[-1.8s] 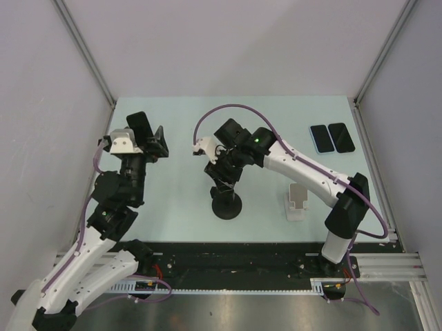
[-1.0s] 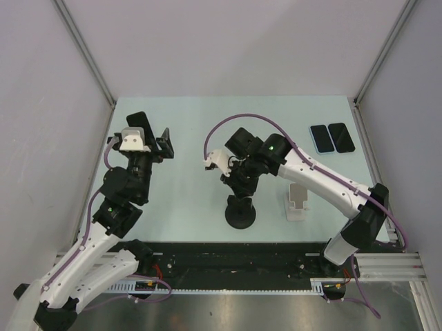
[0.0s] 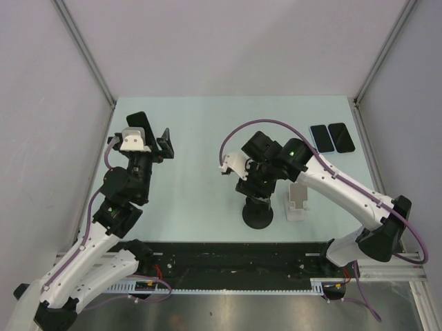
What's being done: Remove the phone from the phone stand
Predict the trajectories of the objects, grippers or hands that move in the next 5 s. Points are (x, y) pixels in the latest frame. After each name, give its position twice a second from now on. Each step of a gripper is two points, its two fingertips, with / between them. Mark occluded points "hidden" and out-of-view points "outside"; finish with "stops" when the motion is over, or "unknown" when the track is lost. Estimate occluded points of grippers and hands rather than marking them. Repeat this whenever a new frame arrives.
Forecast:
black phone: (140, 128) (140, 128) (140, 128) (140, 128) (140, 128) (140, 128) (142, 127) (146, 125) (164, 132) (185, 141) (198, 148)
robot's left gripper: (136, 128)/(167, 128) (141, 127)/(171, 128) (127, 124)/(154, 117) (122, 122)/(144, 113) (126, 125)/(147, 117) (130, 127)/(146, 121) (127, 124)/(145, 117) (126, 118)/(144, 110) (163, 129)/(178, 119) (186, 134)/(200, 126) (189, 139)/(203, 132)
robot's right gripper: (256, 201)/(259, 187) (255, 181)/(269, 157) (293, 156)/(320, 151) (305, 156)/(333, 153) (301, 156)/(330, 152) (299, 156)/(328, 151) (297, 156)/(326, 151) (288, 159)/(314, 151) (245, 162)/(262, 151) (211, 170)/(224, 157) (205, 162)/(208, 159)

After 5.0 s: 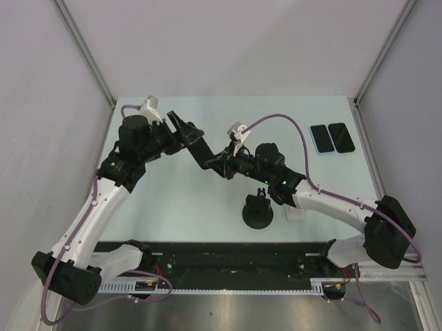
black phone: (198, 148) (216, 135) (281, 118) (300, 128) (298, 139) (298, 141) (299, 143) (299, 143) (297, 143) (299, 142) (304, 142)
robot's left gripper: (189, 139)/(203, 132) (183, 132)/(201, 127) (147, 116)/(174, 116) (152, 130)/(178, 130) stops
robot's right gripper: (205, 162)/(207, 159) (217, 154)/(218, 152) (289, 128)/(291, 128) (306, 141)/(308, 141) (300, 149)/(301, 149) (300, 149)/(304, 151) (297, 147)/(313, 153) (291, 150)/(311, 152) (290, 151)/(308, 151) (291, 151)/(309, 150) (300, 151)/(317, 149)

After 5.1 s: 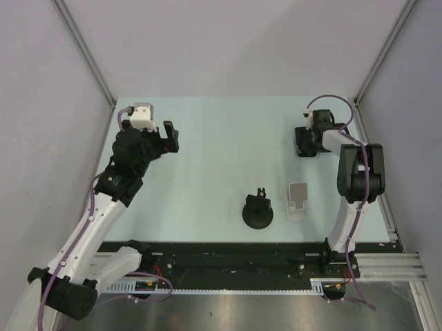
black rectangular phone stand: (147, 145) (147, 145) (147, 145) (147, 145) (147, 145) (147, 145) (147, 145) (148, 145) (149, 146) (181, 153) (212, 193)
robot's left gripper: (150, 130)/(176, 131) (150, 130)/(177, 131) (149, 130)/(176, 130) (149, 130)/(176, 130) (149, 130)/(176, 130) (148, 131)/(174, 130) (133, 139)/(154, 131) (132, 135)/(152, 127) (137, 136)/(152, 131) (165, 139)/(182, 136) (199, 181)/(217, 181)
robot's right gripper: (300, 151)/(317, 149) (302, 151)/(323, 149) (301, 142)/(320, 142) (278, 143)/(295, 144) (284, 145)/(301, 147) (280, 111)/(302, 110) (291, 133)/(317, 128) (319, 159)/(349, 157) (322, 163)/(352, 162) stops

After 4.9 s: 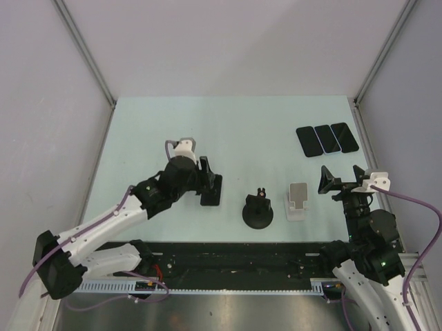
black rectangular phone stand: (211, 189) (224, 218) (224, 215) (221, 214) (219, 213) stops
robot's left gripper: (195, 175)/(213, 175) (210, 204)/(228, 204) (212, 201)/(231, 201) (210, 201)/(229, 201) (209, 201)/(228, 201) (206, 199)/(226, 199) (205, 197)/(230, 197) (192, 163)/(218, 159) (139, 152)/(165, 143) (111, 175)/(137, 167) (107, 183)/(132, 174)
robot's right gripper: (324, 165)/(353, 165) (324, 165)/(354, 165) (323, 165)/(353, 165) (323, 165)/(353, 165) (323, 165)/(353, 165) (323, 165)/(352, 165) (323, 165)/(352, 165) (323, 165)/(352, 165) (335, 166)/(366, 169) (353, 172)/(385, 180) (371, 174)/(401, 190)

